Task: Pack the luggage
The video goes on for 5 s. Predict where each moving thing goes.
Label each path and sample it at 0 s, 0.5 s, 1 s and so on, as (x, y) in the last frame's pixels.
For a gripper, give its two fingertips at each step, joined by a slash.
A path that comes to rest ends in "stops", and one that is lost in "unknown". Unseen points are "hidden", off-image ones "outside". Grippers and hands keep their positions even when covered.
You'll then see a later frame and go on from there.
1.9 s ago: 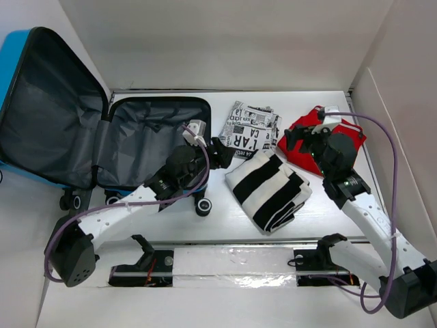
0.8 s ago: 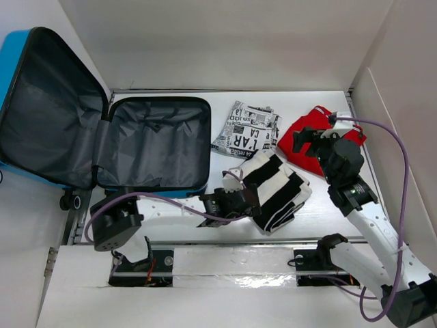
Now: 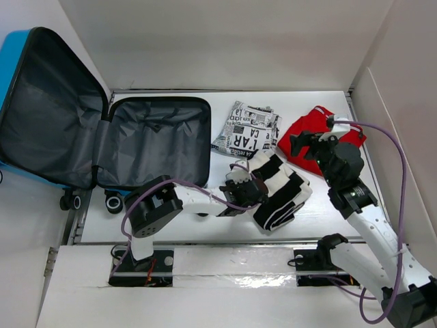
black and white striped garment: (268, 191) (270, 185) (231, 124) (178, 134) (165, 145) stops
newspaper-print garment: (249, 133) (249, 133) (249, 133) (249, 133) (249, 133) (249, 133) (249, 133) (249, 133) (252, 126) (252, 122) (226, 120)
robot's left gripper: (246, 194)/(261, 191) (249, 184)/(250, 184) (231, 114)/(232, 114) (158, 129)/(159, 129) (133, 149)/(141, 135) (237, 139)/(237, 139) (239, 149)/(253, 140) (236, 156)/(249, 145) (241, 143)/(241, 143) (236, 133)/(236, 133) (226, 88)/(227, 88)
robot's right gripper: (291, 134)/(314, 132) (293, 134)/(316, 131) (293, 134)/(317, 131) (292, 134)/(315, 131) (291, 135)/(308, 132) (306, 132)/(306, 132) (302, 133)/(320, 133) (297, 134)/(315, 133) (297, 135)/(311, 134) (303, 134)/(303, 134) (297, 135)/(311, 134)

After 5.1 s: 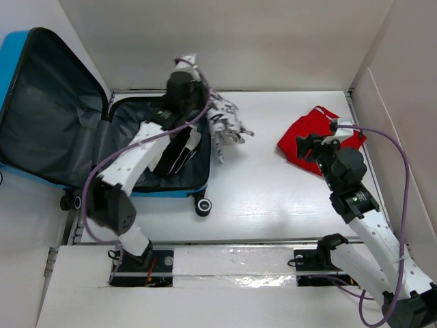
newspaper-print garment: (220, 120) (164, 146) stops
red folded garment: (322, 144) (322, 144) (322, 144) (322, 144) (321, 143) (309, 136) (309, 136) (309, 136) (309, 136) (309, 136) (304, 139)
robot's left gripper: (206, 93)/(206, 93) (127, 141)/(127, 141) (123, 129)/(139, 119) (230, 120)/(230, 120) (264, 163)/(270, 165) (250, 156)/(263, 156) (267, 151)/(282, 149) (253, 154)/(269, 152) (237, 157)/(252, 154) (234, 152)/(249, 149) (231, 145)/(245, 142)
robot's right gripper: (297, 135)/(311, 134) (294, 136)/(308, 135) (298, 137)/(298, 137) (331, 138)/(347, 148) (341, 153)/(350, 166) (307, 161)/(315, 170) (318, 150)/(318, 150) (284, 138)/(287, 139) (258, 159)/(263, 161) (276, 138)/(291, 139) (289, 151)/(289, 151)

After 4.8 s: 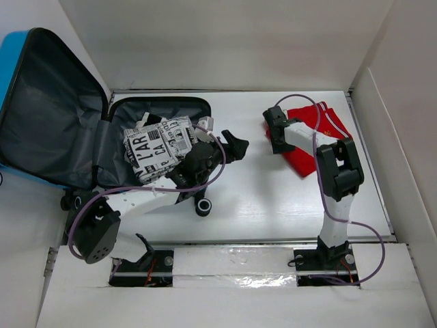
red folded garment: (309, 136) (294, 145) (283, 153) (283, 153) (285, 151) (238, 133) (175, 128) (162, 137) stops
robot's left gripper: (231, 144)/(245, 142) (228, 145)/(242, 142) (242, 157)/(242, 157) (246, 161)/(265, 157) (259, 154)/(259, 154) (238, 119)/(238, 119) (131, 147)/(131, 146) (110, 142)/(118, 134) (68, 158)/(68, 158) (50, 196)/(58, 173) (38, 172)/(41, 163)
robot's right gripper: (284, 152)/(292, 150) (274, 160)/(274, 160) (281, 146)/(283, 146) (293, 155)/(304, 157) (289, 153)/(299, 153) (283, 151)/(292, 151) (287, 151)/(296, 150) (286, 153)/(290, 152) (286, 154)/(286, 154) (282, 156)/(284, 155) (279, 159)/(281, 158)

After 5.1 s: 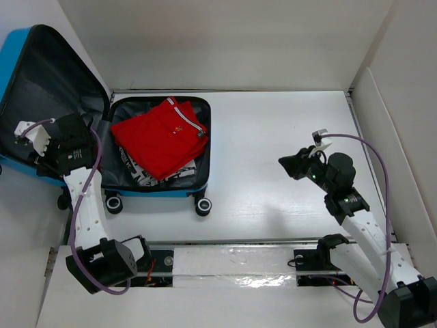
newspaper-print garment: (161, 151) (161, 151) (161, 151) (161, 151) (161, 151) (166, 151) (189, 150) (201, 150) hidden hidden hidden
red folded garment: (160, 137) (160, 137) (160, 137) (160, 137) (160, 137) (165, 138) (189, 138) (215, 139) (231, 140) stops
blue hard-shell suitcase: (102, 124) (120, 124) (141, 128) (156, 138) (156, 138) (161, 138) (189, 140) (217, 142) (234, 143) stops
robot's left gripper: (39, 170)/(40, 167) (81, 154)/(82, 153) (147, 142)/(166, 146) (186, 144)/(195, 153) (95, 111)/(105, 103) (79, 133)/(86, 125) (102, 156)/(106, 149) (165, 165)/(171, 159) (171, 164)/(183, 156) (152, 73)/(164, 60) (167, 92)/(179, 85)
robot's right gripper: (279, 158)/(281, 158) (279, 159)/(281, 158) (278, 159)/(282, 158) (281, 157)/(282, 157) (277, 158)/(277, 158) (273, 159)/(273, 159) (279, 156)/(279, 156) (292, 155)/(296, 155) (298, 145)/(316, 147) (322, 148)/(322, 148) (298, 171)/(298, 171)

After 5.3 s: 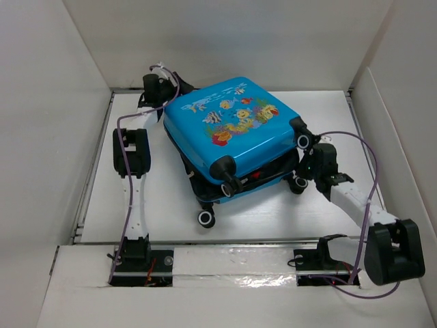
blue hard-shell suitcase: (234, 142) (225, 151) (238, 149) (236, 150) (236, 150) (240, 146) (247, 140) stops
robot's left gripper: (183, 94)/(192, 90) (154, 140)/(159, 131) (174, 165)/(182, 160) (170, 167)/(177, 162) (164, 183)/(164, 183) (186, 163)/(186, 163) (185, 136)/(185, 136) (186, 135)/(186, 135) (168, 149)/(182, 138) (156, 162)/(169, 148) (178, 168)/(181, 165)
robot's right gripper: (294, 167)/(294, 167) (287, 129)/(287, 129) (243, 87)/(246, 86) (225, 95)/(234, 92) (276, 122)/(276, 122) (305, 140)/(322, 145) (313, 128)/(328, 136) (325, 142)/(331, 147) (325, 149)/(334, 155) (329, 153)/(329, 153) (322, 154)/(327, 158)

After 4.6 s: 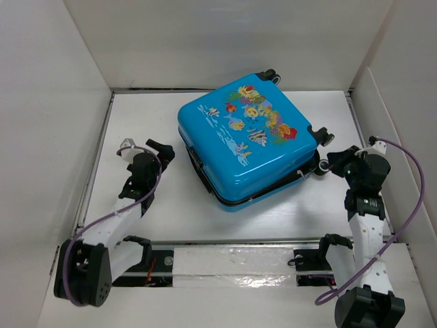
blue hard-shell suitcase: (249, 140) (249, 140) (249, 140) (250, 140) (252, 136) (247, 134) (233, 140) (222, 144) (218, 144) (216, 142) (214, 141)
robot's left gripper: (155, 161)/(168, 147) (179, 169)/(182, 165) (188, 169)/(192, 166) (191, 169)/(197, 164) (198, 161)/(199, 160) (198, 163)/(200, 162) (206, 187)/(208, 186) (212, 202)/(214, 202) (207, 200)/(208, 200) (191, 189)/(191, 189) (198, 196)/(198, 196)
robot's right gripper: (329, 153)/(329, 153) (321, 155)/(326, 159) (319, 157)/(324, 160) (321, 162)/(323, 164) (319, 160)/(322, 163) (315, 149)/(319, 151) (303, 128)/(307, 129) (272, 110)/(278, 111) (290, 145)/(290, 145) (282, 170)/(283, 170) (269, 182)/(269, 182)

